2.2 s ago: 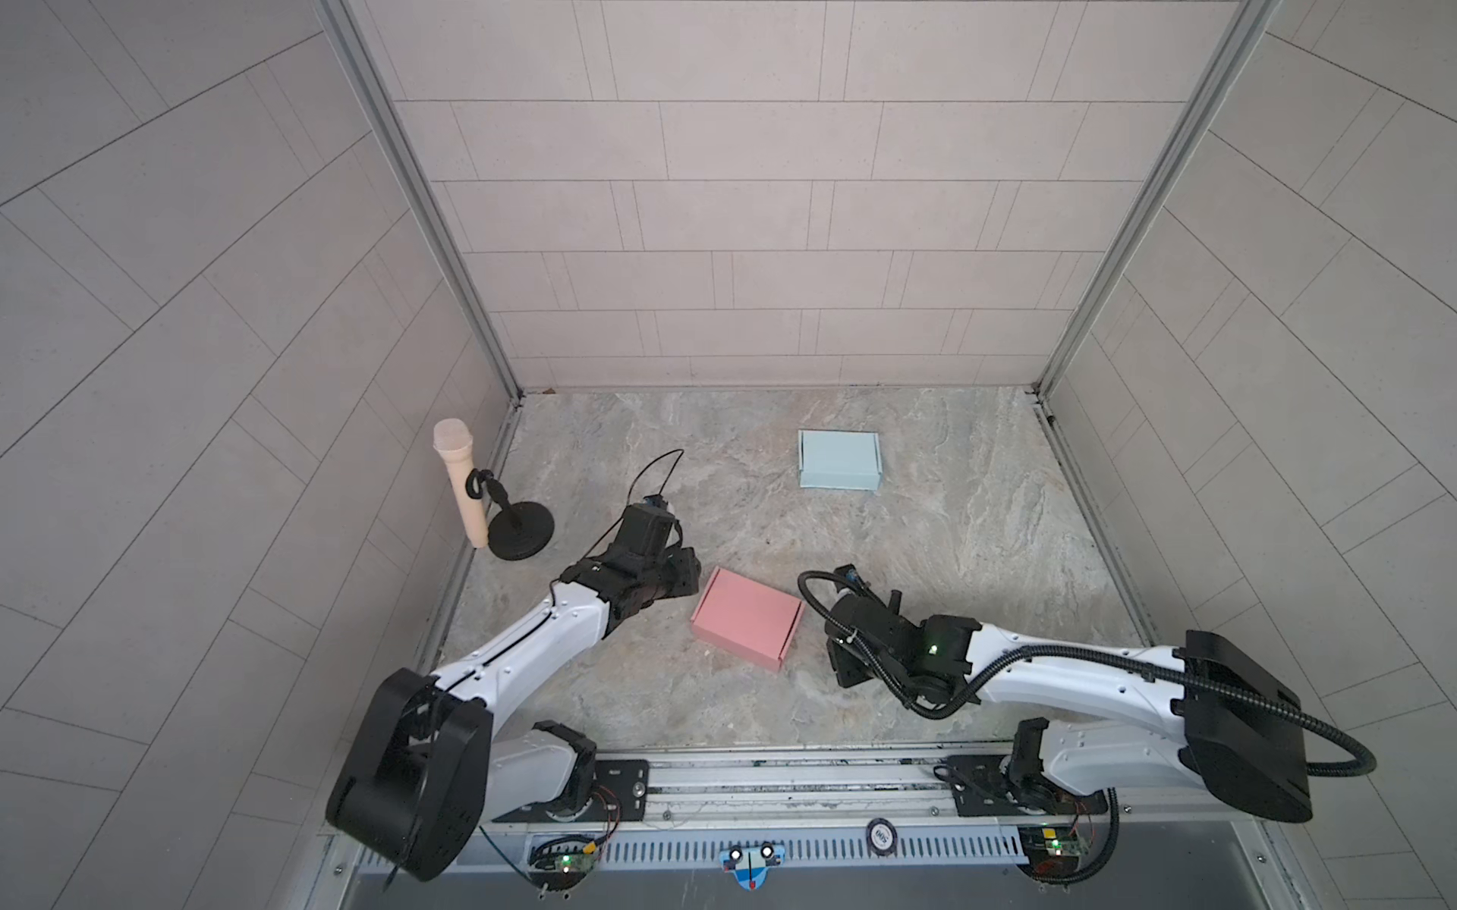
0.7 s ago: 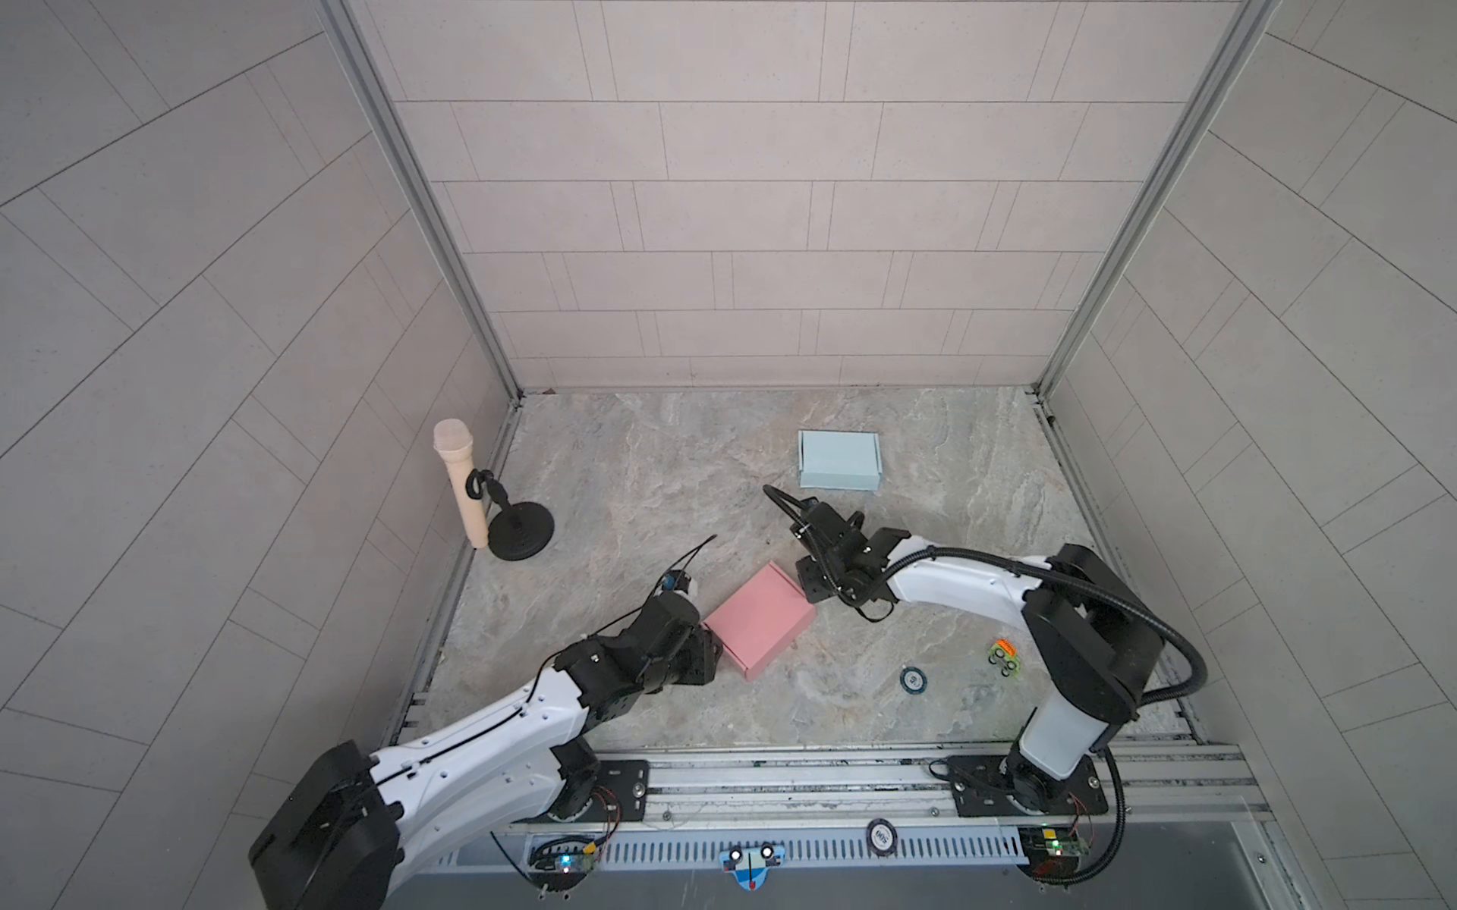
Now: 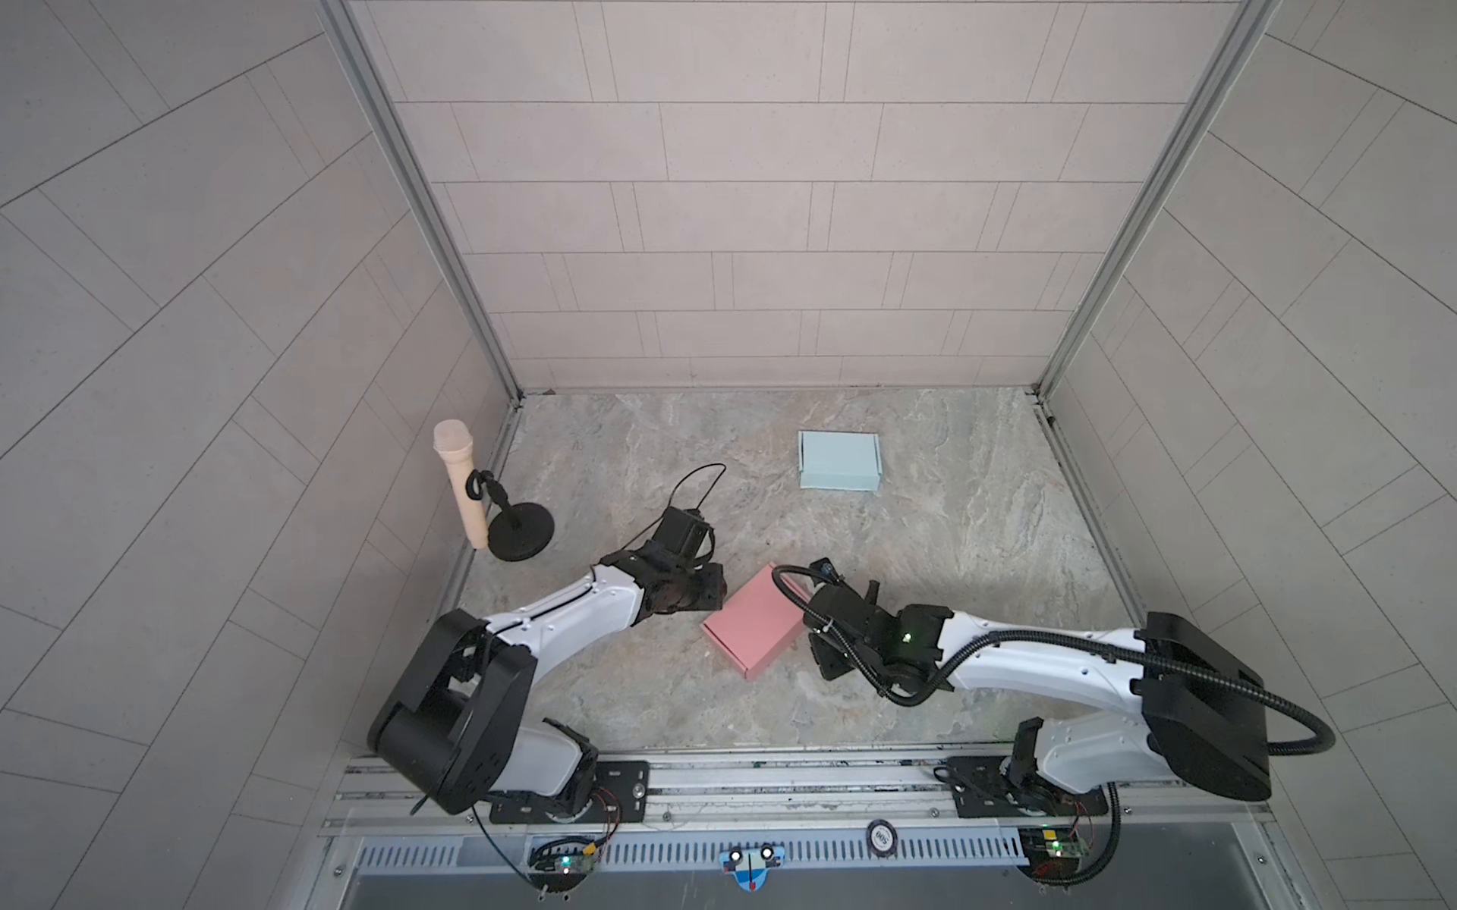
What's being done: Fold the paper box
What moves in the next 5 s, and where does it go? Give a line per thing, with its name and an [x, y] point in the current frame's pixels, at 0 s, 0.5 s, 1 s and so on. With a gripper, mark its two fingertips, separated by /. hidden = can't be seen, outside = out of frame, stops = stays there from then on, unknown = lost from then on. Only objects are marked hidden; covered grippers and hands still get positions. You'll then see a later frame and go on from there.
left gripper: [722, 605]/[722, 589] [724, 637]/[725, 620] [726, 669]/[728, 650] [724, 678]/[728, 658] [729, 689]/[736, 669] [724, 681]/[729, 661] [715, 662]/[719, 642] [717, 634]/[719, 616] [724, 619]/[726, 601] stops
right gripper: [824, 673]/[815, 653] [809, 660]/[801, 639] [802, 652]/[795, 631] [826, 679]/[819, 659] [822, 692]/[815, 672] [824, 693]/[817, 672] [825, 678]/[819, 657] [811, 631]/[805, 611] [799, 628]/[795, 607] [805, 629]/[800, 609] [811, 625]/[806, 605]

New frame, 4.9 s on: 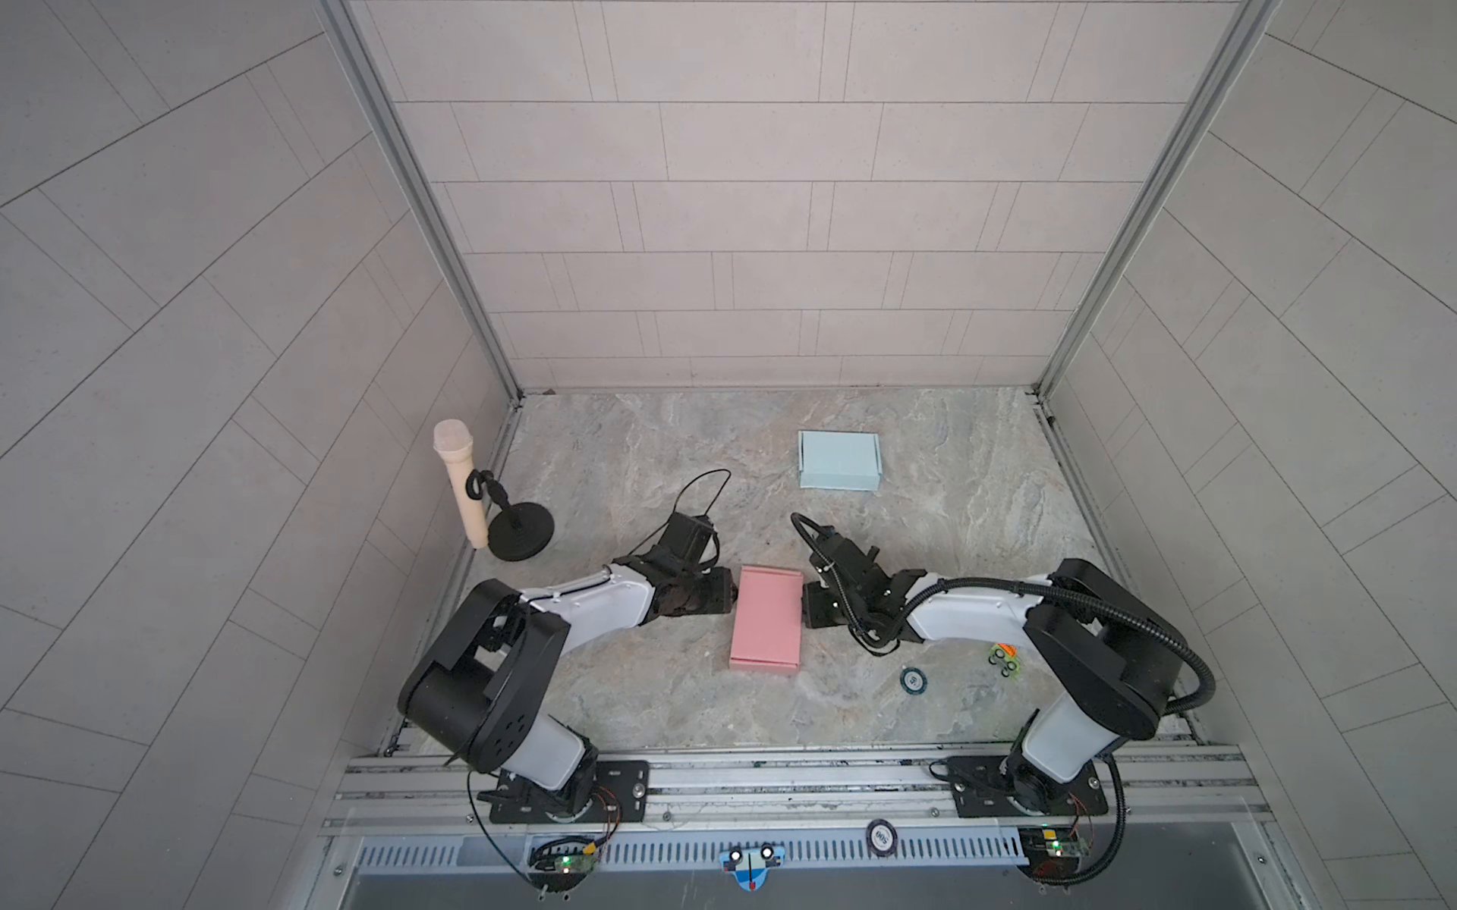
pink paper box: [767, 619] [767, 619] [767, 619] [769, 619] [774, 621] [779, 614] [771, 594] [755, 560] [744, 527] [735, 497] [733, 474]
left gripper: [731, 610]/[733, 591] [719, 603]/[722, 585] [736, 682]/[747, 656] [748, 719]/[763, 688] [750, 690]/[764, 661] [751, 653]/[762, 627] [743, 615]/[753, 591] [733, 571]/[738, 552] [725, 533]/[726, 515] [719, 496]/[717, 478] [719, 469]/[715, 452]
right gripper: [808, 626]/[804, 605] [822, 623]/[815, 603] [785, 608]/[772, 586] [771, 604]/[754, 582] [791, 620]/[772, 597] [806, 632]/[787, 610] [796, 621]/[780, 600] [774, 584]/[761, 563] [757, 546]/[747, 530] [744, 517]/[737, 501] [742, 491]/[735, 475]

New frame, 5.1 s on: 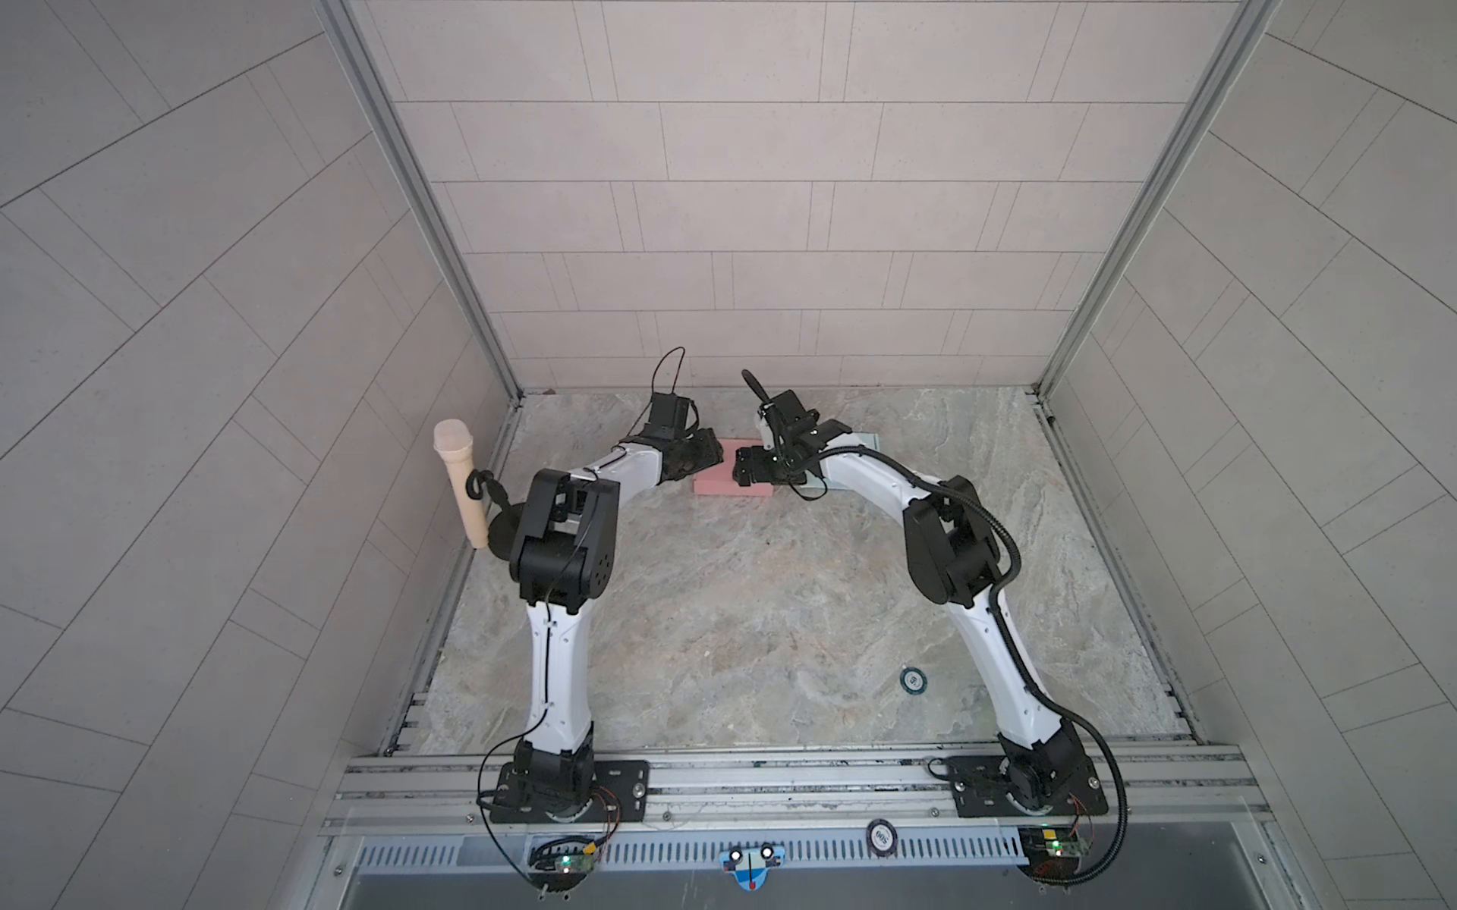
left gripper: [719, 462]/[715, 446] [716, 454]/[713, 438] [705, 460]/[718, 441] [692, 468]/[717, 447] [693, 503]/[716, 482] [685, 567]/[707, 543] [616, 590]/[667, 560] [534, 557]/[619, 533] [533, 526]/[609, 514] [549, 529]/[624, 509] [549, 514]/[626, 498]
right gripper: [742, 485]/[735, 469] [738, 479]/[732, 463] [731, 480]/[725, 464] [731, 482]/[725, 466] [761, 507]/[752, 487] [834, 561]/[825, 534] [927, 578]/[968, 578] [987, 559]/[1093, 597] [984, 545]/[1081, 576] [964, 521]/[1058, 546] [949, 518]/[1042, 541]

